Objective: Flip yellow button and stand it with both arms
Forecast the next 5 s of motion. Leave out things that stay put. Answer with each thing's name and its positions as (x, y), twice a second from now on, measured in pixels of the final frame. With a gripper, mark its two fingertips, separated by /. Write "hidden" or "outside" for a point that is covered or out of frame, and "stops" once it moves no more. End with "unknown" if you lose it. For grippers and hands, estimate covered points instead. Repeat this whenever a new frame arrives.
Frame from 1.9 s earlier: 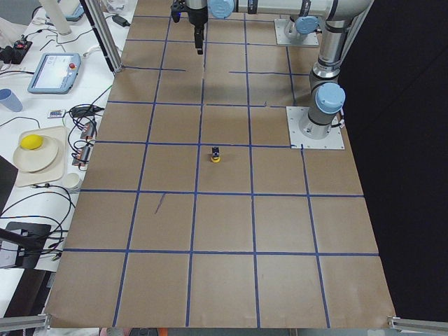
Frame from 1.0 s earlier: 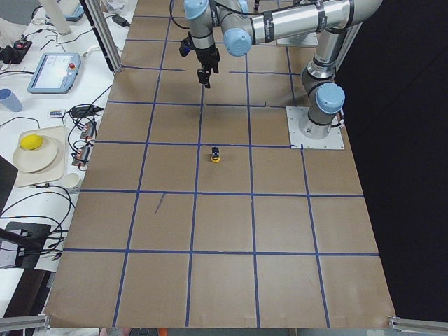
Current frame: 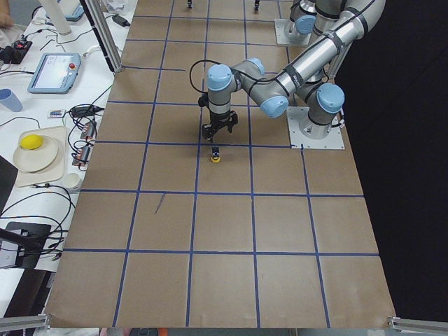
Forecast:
yellow push button with black body: (216, 155) (216, 155) (216, 155) (215, 155) (215, 155) hidden hidden hidden (209, 11) (213, 5) (216, 1)
black two-finger gripper: (210, 141)/(230, 132) (207, 146)/(228, 143) (204, 149)/(225, 148) (207, 151)/(221, 152) (209, 137)/(215, 137) (204, 100)/(209, 101) (198, 64)/(203, 65) (202, 39)/(207, 39) (206, 14)/(211, 14) (210, 7)/(216, 7) (212, 2)/(218, 2)

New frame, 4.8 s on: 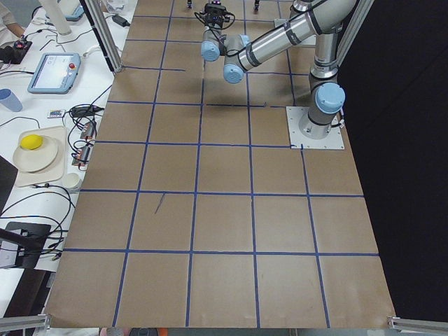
black two-finger gripper: (213, 2)/(218, 2) (212, 1)/(217, 1) outside outside outside outside outside outside outside (160, 25)/(162, 15) (172, 38)/(174, 27)

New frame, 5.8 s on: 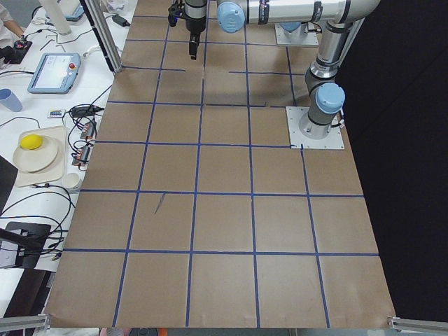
black two-finger gripper: (193, 60)/(195, 46) (196, 61)/(197, 48) (199, 63)/(200, 50) stops

